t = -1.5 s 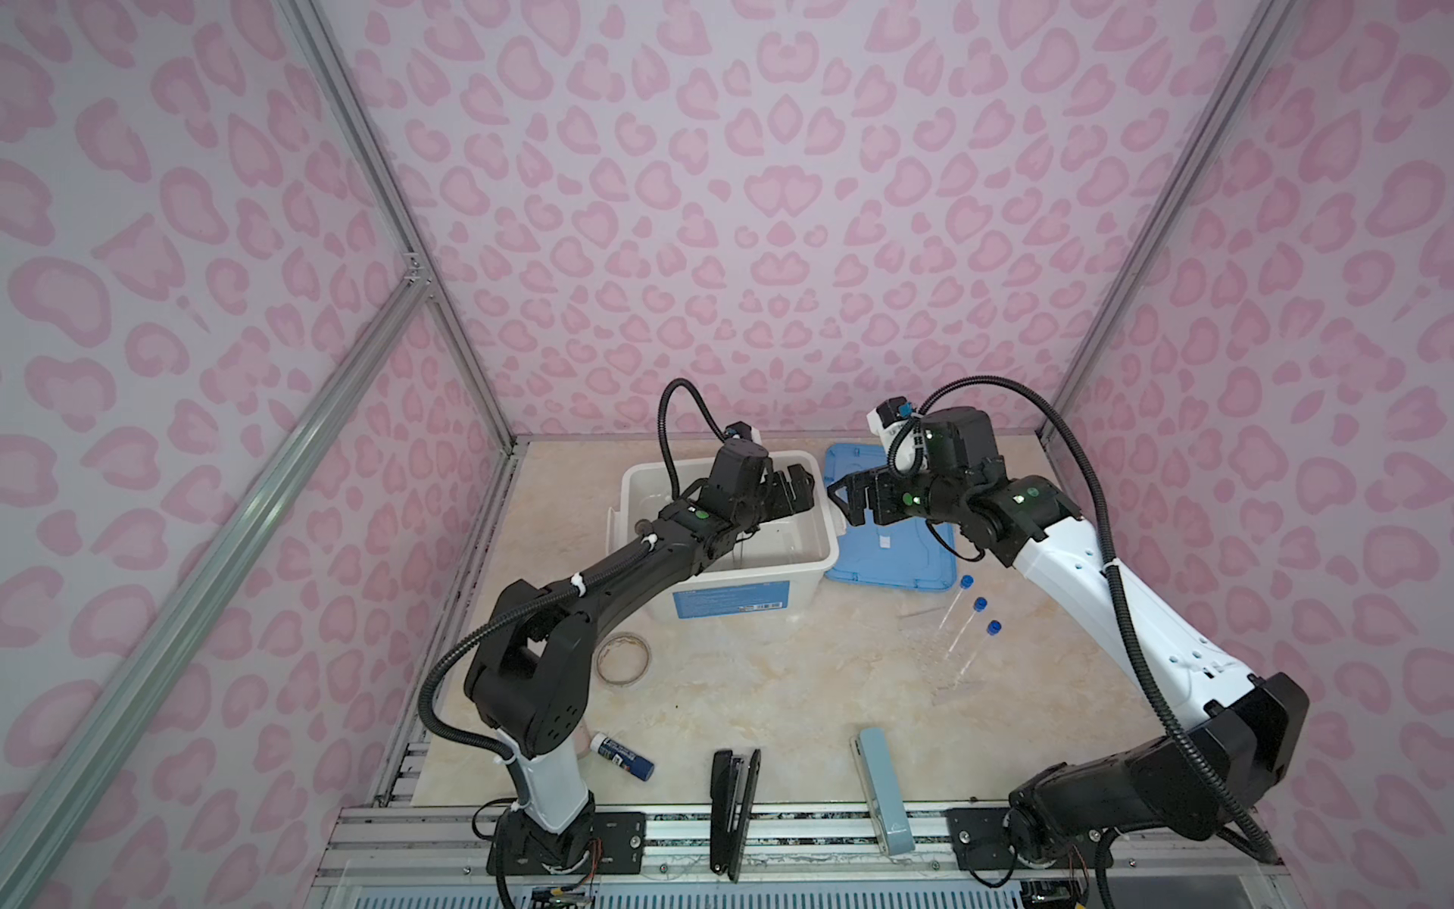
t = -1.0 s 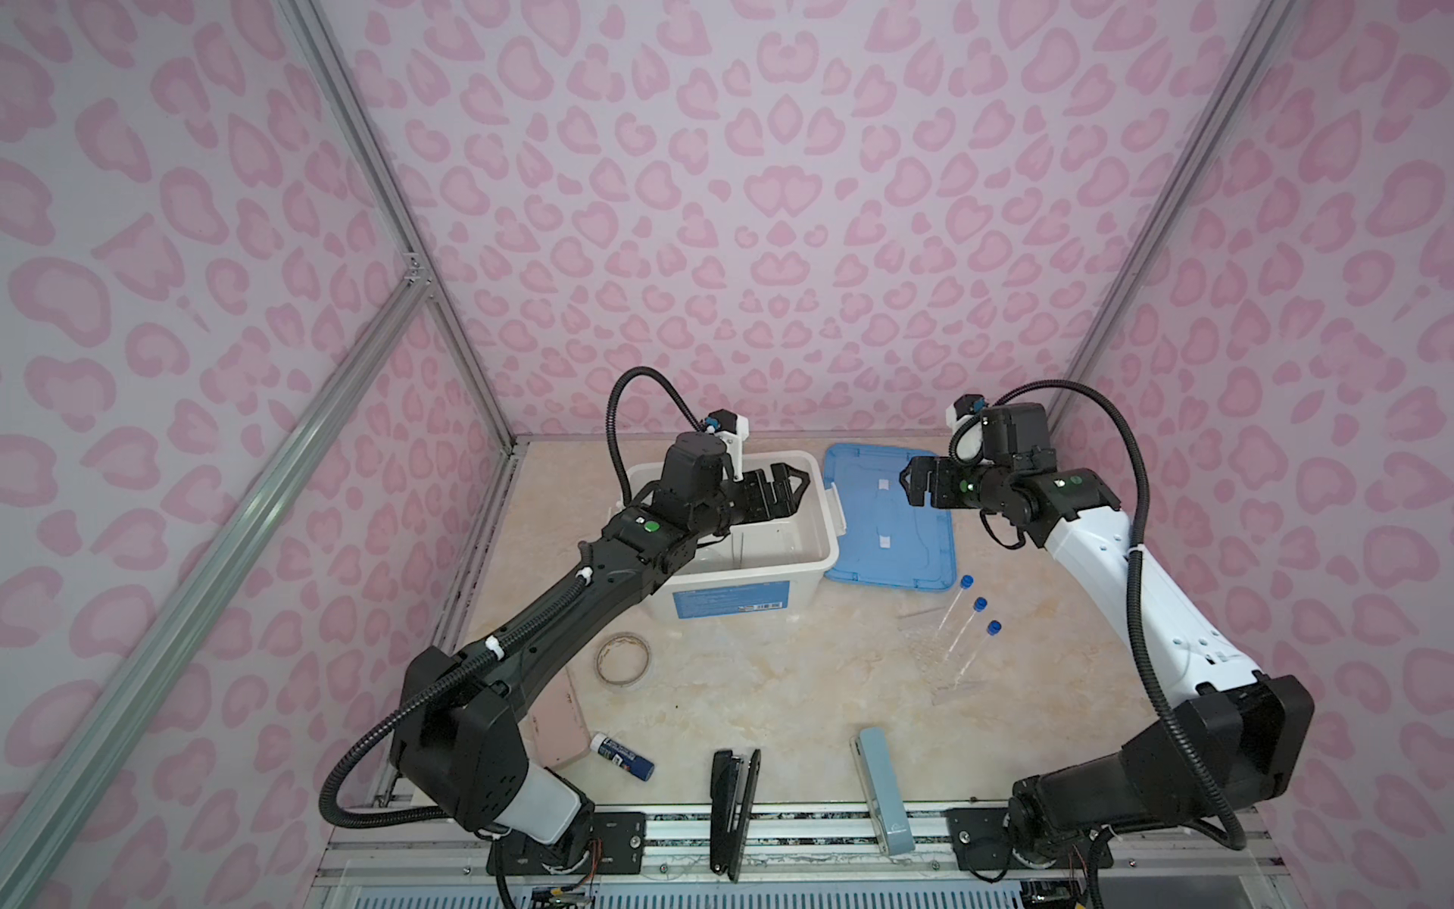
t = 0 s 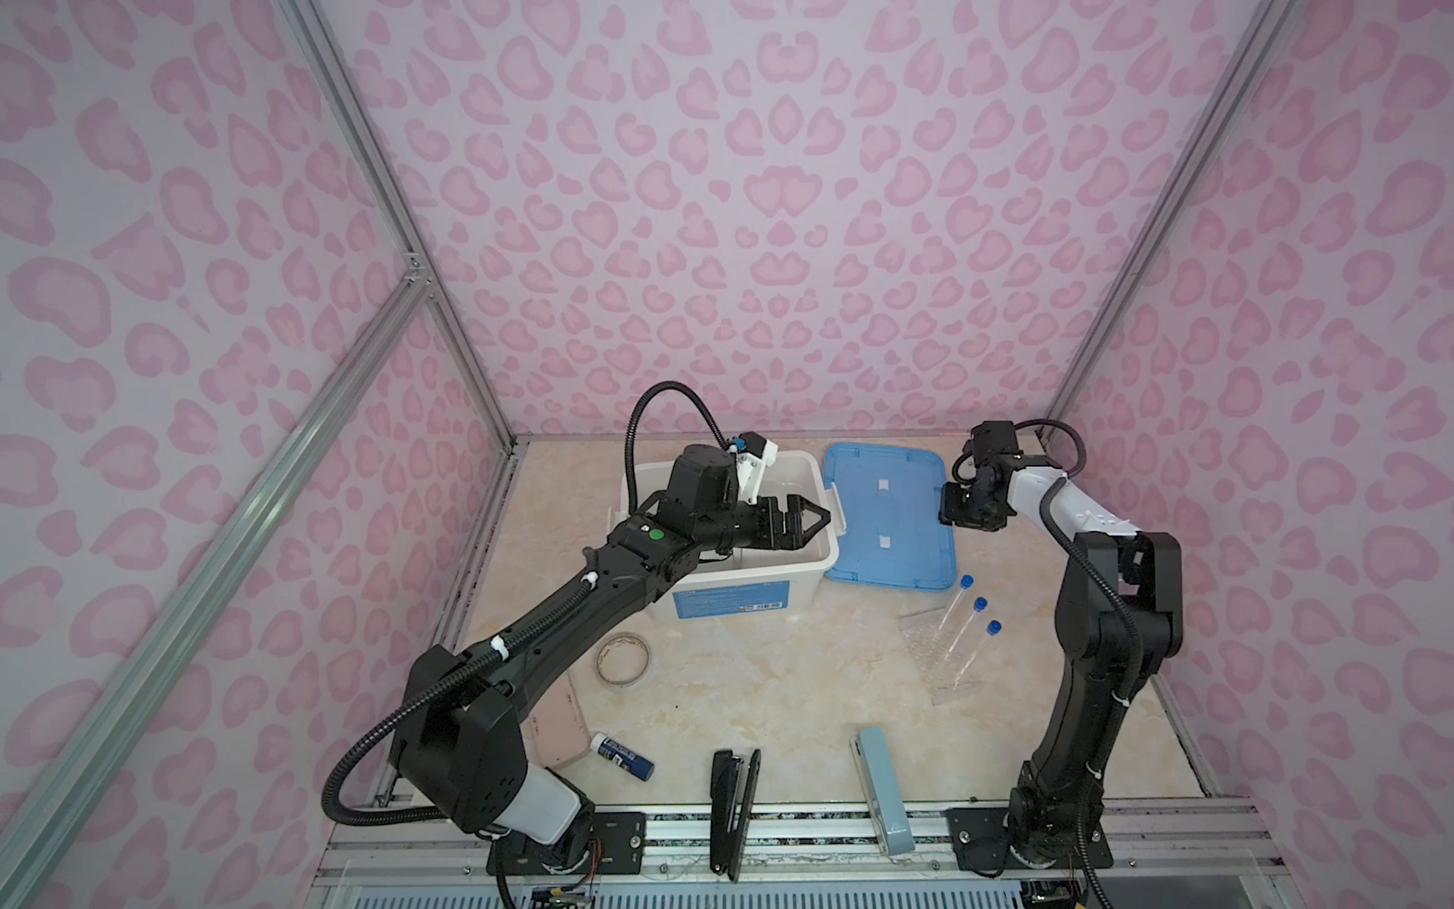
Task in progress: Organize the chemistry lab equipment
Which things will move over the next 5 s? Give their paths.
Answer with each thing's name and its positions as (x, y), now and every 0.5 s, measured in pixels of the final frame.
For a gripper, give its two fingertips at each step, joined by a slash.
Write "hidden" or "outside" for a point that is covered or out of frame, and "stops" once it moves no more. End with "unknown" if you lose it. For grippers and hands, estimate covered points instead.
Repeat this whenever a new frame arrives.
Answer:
blue plastic lid: (888, 516) (888, 516) (888, 516) (895, 502) (918, 466) (952, 441) (916, 445) (880, 449) (851, 459) (843, 463) (781, 444)
robot's left gripper: (786, 518)/(829, 518) (779, 529)/(823, 530) (775, 526)/(820, 527) (772, 522)/(818, 521) (766, 512)/(813, 511) (757, 500)/(804, 502) (764, 467)/(805, 476) (777, 446)/(807, 451) (785, 457)/(798, 456) (787, 464)/(792, 463) (763, 451)/(767, 451)
robot's right gripper: (940, 516)/(967, 520) (941, 530)/(958, 533) (946, 529)/(953, 530) (959, 508)/(960, 509) (989, 470)/(991, 471) (1034, 451)/(1036, 451) (1018, 445)/(1020, 445) (971, 461)/(973, 462) (936, 471)/(938, 471) (921, 476)/(923, 476) (892, 467)/(922, 470)

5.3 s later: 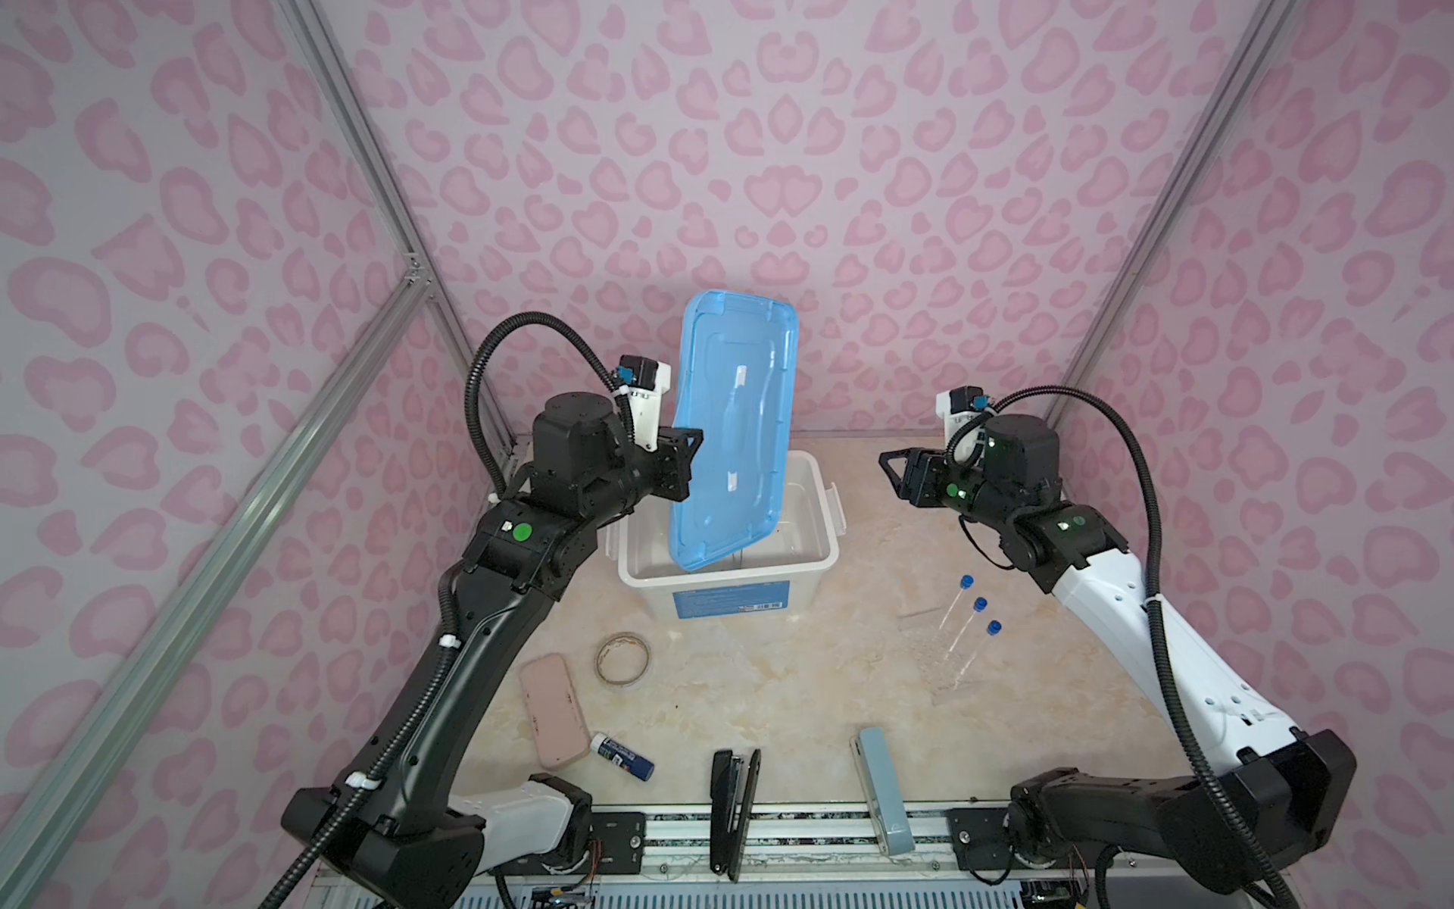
blue plastic lid: (734, 430) (688, 459) (729, 486) (741, 501) (740, 507) (736, 510) (732, 514) (733, 514) (728, 515) stops
robot's left gripper: (695, 433)/(701, 435) (684, 466)/(690, 470) (726, 489)/(732, 496) (738, 507)/(758, 535) (736, 539)/(764, 577) (728, 552)/(762, 588) (706, 552)/(750, 578) (605, 532)/(654, 516) (609, 524)/(650, 505) (615, 520)/(651, 503) (615, 502)/(645, 488)
robot's right gripper: (881, 458)/(910, 459) (852, 422)/(885, 431) (845, 419)/(879, 436) (834, 445)/(865, 461) (829, 492)/(852, 506) (826, 512)/(845, 521) (823, 517)/(842, 522) (823, 512)/(839, 516) (821, 511)/(835, 513) (810, 500)/(824, 502) (807, 500)/(823, 502)

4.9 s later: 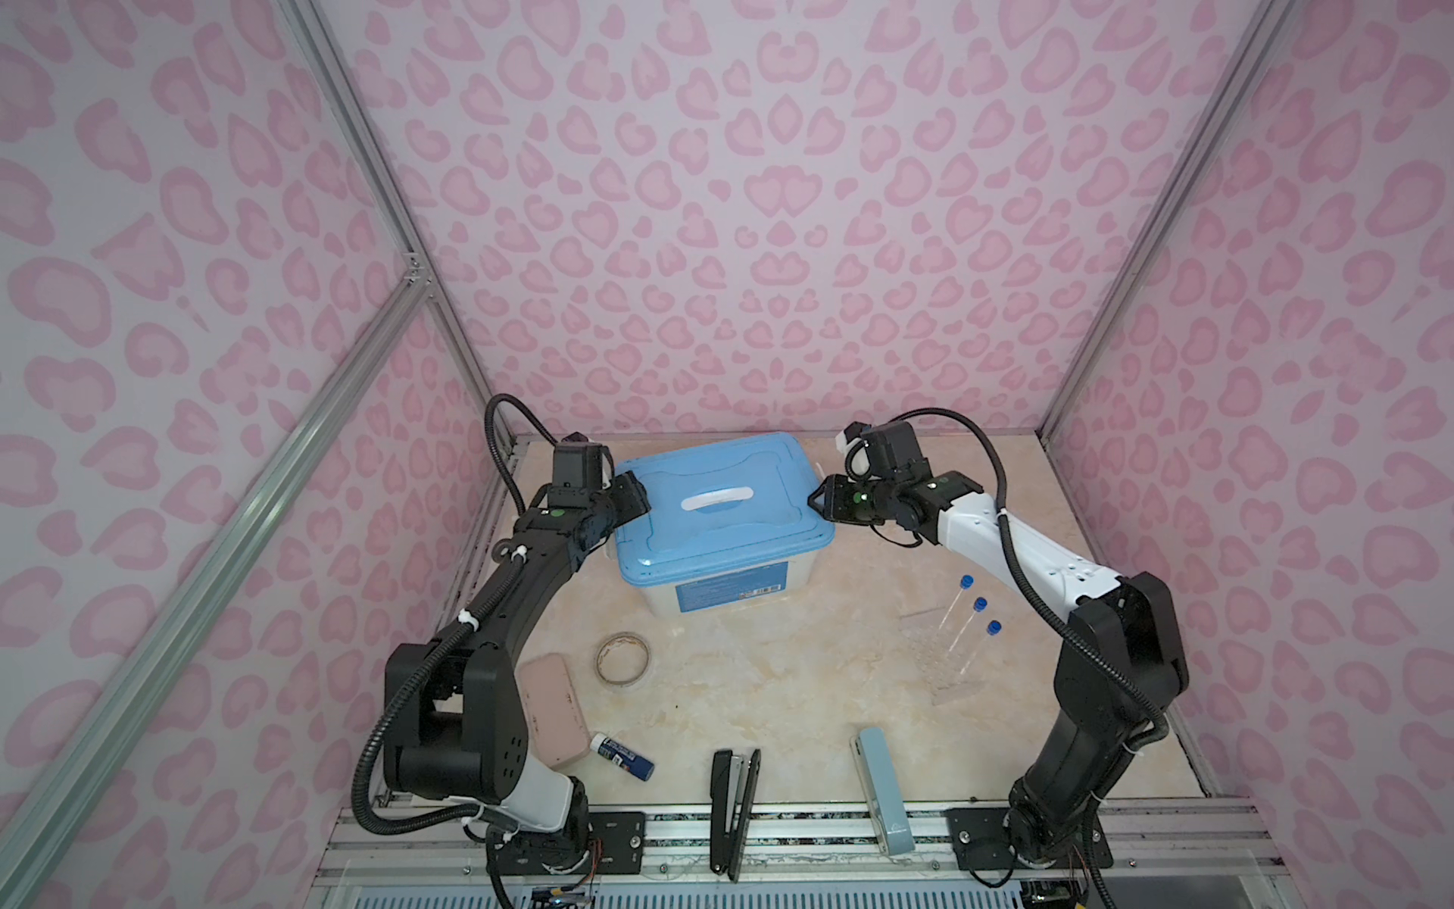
blue plastic lid: (720, 507) (733, 510) (743, 512) (750, 514) (750, 514) (753, 514) (760, 514) stops
white storage bin: (722, 527) (734, 529) (743, 530) (750, 532) (750, 532) (753, 532) (760, 532) stops
robot's left gripper: (615, 505)/(645, 490) (623, 503)/(649, 490) (652, 504)/(680, 494) (615, 492)/(658, 472) (635, 534)/(669, 510) (647, 529)/(674, 513) (661, 528)/(690, 520) stops
robot's right gripper: (808, 502)/(824, 504) (808, 505)/(827, 506) (832, 526)/(857, 528) (833, 523)/(859, 526) (831, 521)/(856, 524) (835, 522)/(861, 524) (844, 522)/(871, 523) (853, 513)/(908, 518) (835, 511)/(874, 521) stops

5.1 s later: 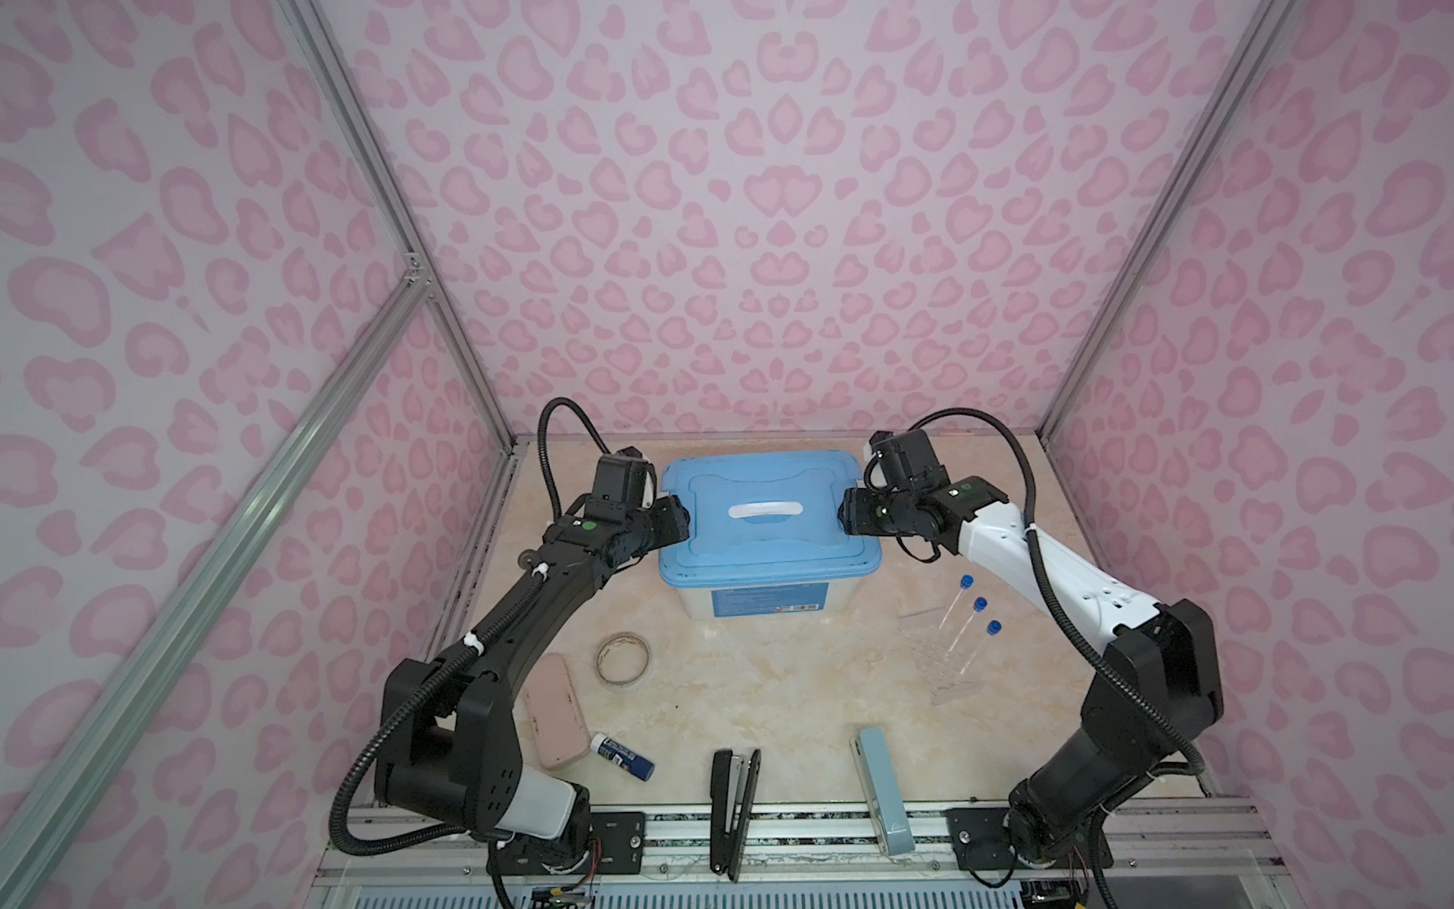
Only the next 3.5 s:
robot's left gripper: (663, 526)/(691, 518) (641, 516)/(691, 499) (547, 531)/(602, 505) (511, 575)/(568, 547) (534, 571)/(590, 553) (558, 553)/(612, 546) stops
robot's right gripper: (837, 515)/(871, 515) (843, 501)/(899, 503) (966, 492)/(1027, 510) (1018, 545)/(1074, 575) (986, 566)/(1044, 581) (975, 556)/(1032, 567) (961, 549)/(1019, 556) (960, 551)/(1019, 558)

